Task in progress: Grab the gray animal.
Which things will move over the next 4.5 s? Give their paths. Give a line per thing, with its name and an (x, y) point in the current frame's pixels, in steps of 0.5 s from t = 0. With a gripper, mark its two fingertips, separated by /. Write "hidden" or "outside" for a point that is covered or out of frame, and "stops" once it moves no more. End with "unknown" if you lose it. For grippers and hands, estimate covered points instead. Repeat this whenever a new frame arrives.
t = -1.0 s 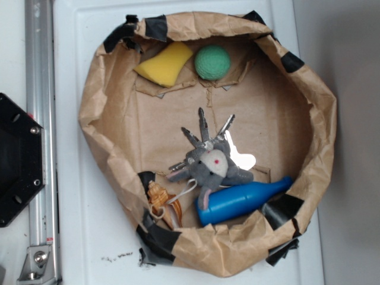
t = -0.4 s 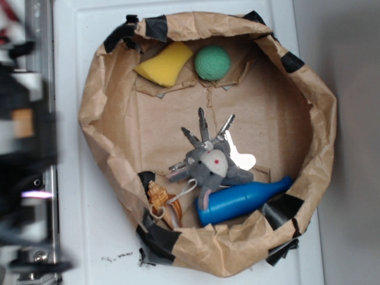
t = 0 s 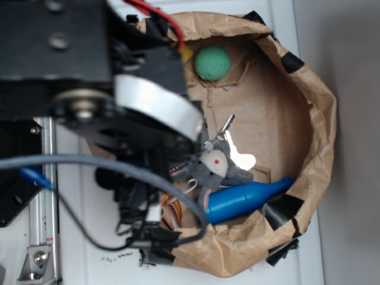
gray plush bunny: (213, 170) (212, 171) (209, 175) (198, 172) (194, 158) (211, 169) (213, 172) (212, 174) (210, 180) (195, 167)
bunch of metal keys: (211, 144) (210, 145) (208, 148) (198, 148) (182, 147) (182, 147) (182, 147) (182, 147) (182, 147) (180, 141)
blue plastic bottle: (240, 201) (240, 202) (243, 207) (244, 211) (235, 217) stops
robot's right gripper: (148, 118)/(147, 195) (213, 115)/(216, 177) (225, 141)/(228, 194) (214, 150)/(216, 186) (205, 118)/(208, 144) (200, 92)/(209, 113) (172, 96)/(212, 128) (186, 127)/(235, 153) (209, 154)/(249, 179) (204, 146)/(236, 170)

